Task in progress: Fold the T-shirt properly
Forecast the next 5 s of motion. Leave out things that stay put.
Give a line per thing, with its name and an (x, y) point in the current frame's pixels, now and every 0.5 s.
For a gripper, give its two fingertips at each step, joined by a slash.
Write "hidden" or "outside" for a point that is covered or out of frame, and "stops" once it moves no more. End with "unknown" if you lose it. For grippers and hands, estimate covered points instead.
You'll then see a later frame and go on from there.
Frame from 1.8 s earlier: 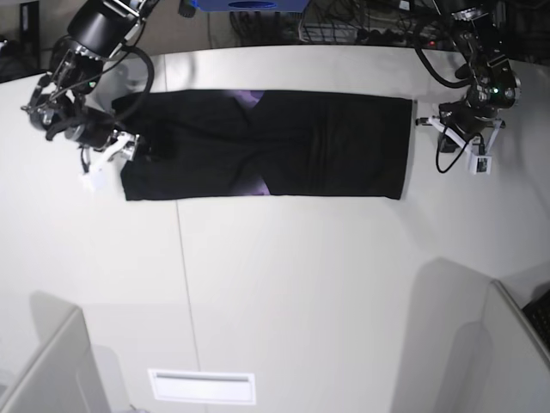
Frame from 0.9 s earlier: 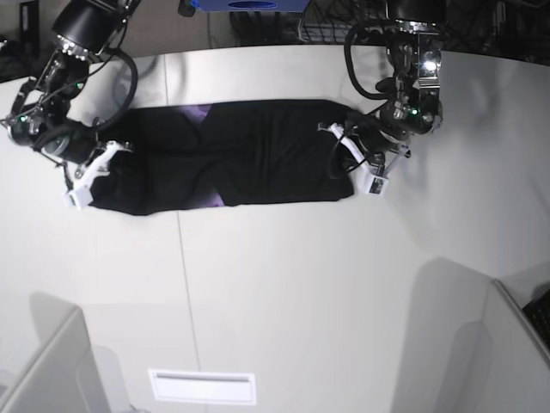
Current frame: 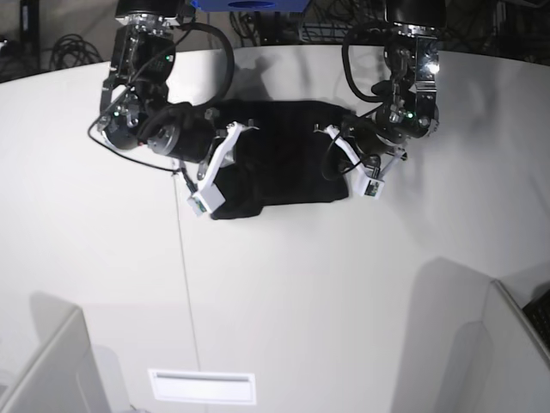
black T-shirt with sun print: (276, 155) (285, 156) (285, 156) (285, 156) (287, 155) (289, 155) (289, 155) (290, 155) (294, 154) stops
robot's left gripper: (334, 165)/(333, 165) (343, 156)/(343, 156) (411, 143)/(411, 143) (453, 120)/(452, 120) (470, 118)/(469, 118) (474, 120)/(474, 120) (489, 116)/(488, 116) (493, 109)/(493, 109) (493, 109)/(493, 109) (428, 144)/(424, 143) (364, 163)/(331, 159)
robot's right gripper: (264, 171)/(261, 172) (302, 173)/(299, 173) (297, 179)/(294, 180) (297, 183)/(294, 183) (300, 178)/(296, 178) (349, 174)/(324, 176) (314, 170)/(311, 171) (300, 185)/(300, 185) (394, 179)/(394, 179) (246, 216)/(246, 216) (162, 193)/(162, 193)

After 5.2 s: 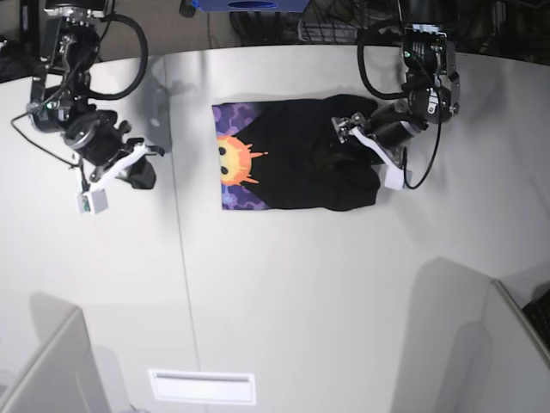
black T-shirt with sun print: (297, 154) (303, 150) (294, 132) (286, 127) (279, 125) (280, 128) (284, 143) stops
robot's left gripper: (345, 168)/(314, 166) (336, 162)/(330, 161) (316, 166)/(313, 157) (283, 165)/(284, 155) (275, 162)/(276, 152) (276, 168)/(276, 151) (286, 209)/(284, 173) (282, 232)/(277, 194) (308, 254)/(297, 239) (387, 103)/(387, 103) outside
robot's right gripper: (148, 193)/(147, 193) (114, 192)/(114, 192) (99, 164)/(99, 164) (91, 154)/(91, 154) (89, 155)/(89, 154) (90, 155)/(90, 155) (90, 156)/(90, 156) (91, 159)/(90, 159) (89, 153)/(89, 153) (60, 90)/(60, 90) outside

